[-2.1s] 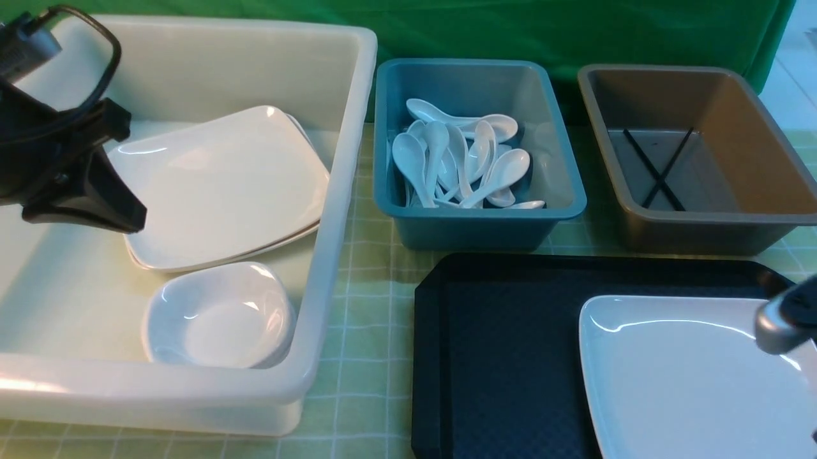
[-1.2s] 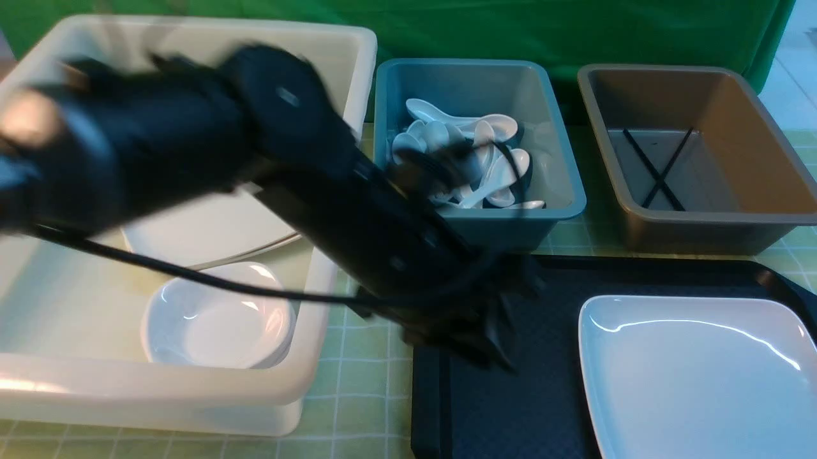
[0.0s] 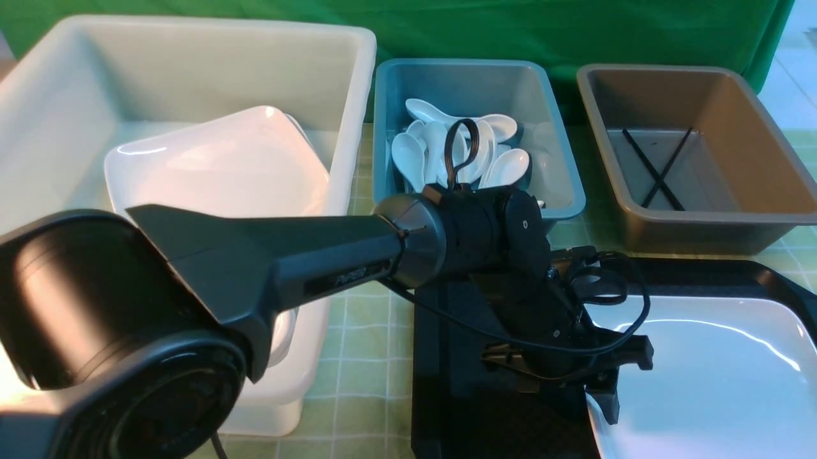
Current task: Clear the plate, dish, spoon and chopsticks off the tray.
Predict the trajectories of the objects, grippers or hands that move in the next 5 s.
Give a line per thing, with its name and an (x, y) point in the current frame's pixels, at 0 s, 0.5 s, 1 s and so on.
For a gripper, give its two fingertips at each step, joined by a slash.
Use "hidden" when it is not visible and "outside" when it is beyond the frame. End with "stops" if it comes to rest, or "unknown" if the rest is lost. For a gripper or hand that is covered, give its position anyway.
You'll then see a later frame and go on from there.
white rectangular plate: (717, 389) (734, 385) (753, 371) (689, 179) (226, 54) (186, 119) (212, 152) (212, 176) (213, 181) stops
black tray: (636, 370) (649, 370) (659, 371) stops
robot's left gripper: (586, 401)/(623, 403) (609, 393)/(646, 393) (645, 354)/(649, 354) (551, 81)/(555, 79) outside (88, 96)/(90, 95) (123, 143)/(125, 141) (107, 171)/(124, 160) (66, 83)/(93, 65) (76, 20)/(76, 20) outside

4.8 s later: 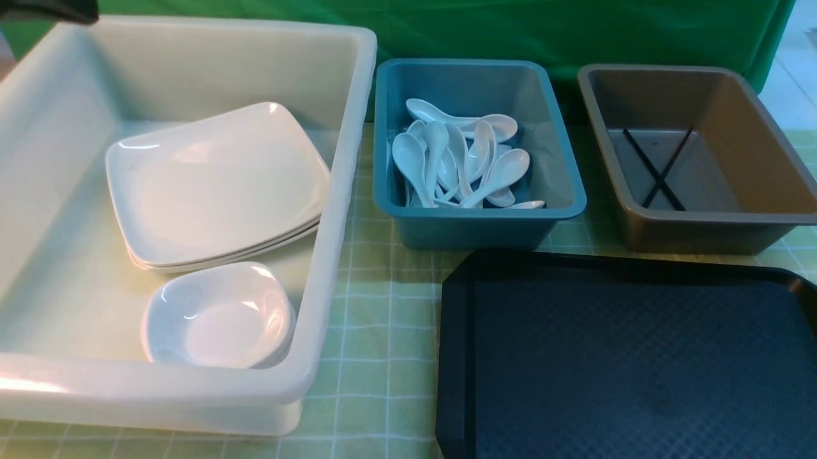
robot's left gripper: outside outside outside outside outside (12, 29)/(13, 29) outside outside outside outside (4, 406)/(5, 406)

